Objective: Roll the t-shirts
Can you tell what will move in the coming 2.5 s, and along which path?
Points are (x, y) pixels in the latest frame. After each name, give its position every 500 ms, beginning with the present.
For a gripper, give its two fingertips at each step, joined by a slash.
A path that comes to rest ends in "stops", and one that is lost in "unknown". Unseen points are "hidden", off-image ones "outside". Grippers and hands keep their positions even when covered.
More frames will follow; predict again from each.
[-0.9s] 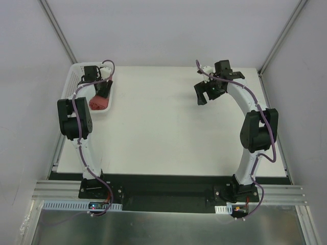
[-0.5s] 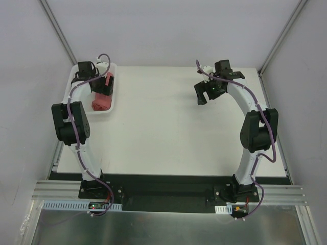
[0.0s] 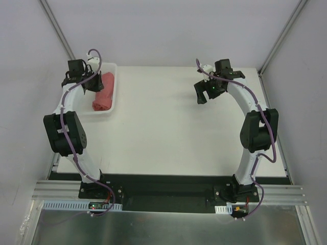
robot's left gripper: (103, 86)/(104, 87) (106, 98)/(106, 98) (110, 98)/(111, 98) (101, 95)/(101, 95) (100, 100)/(101, 100) (103, 98)/(103, 98)

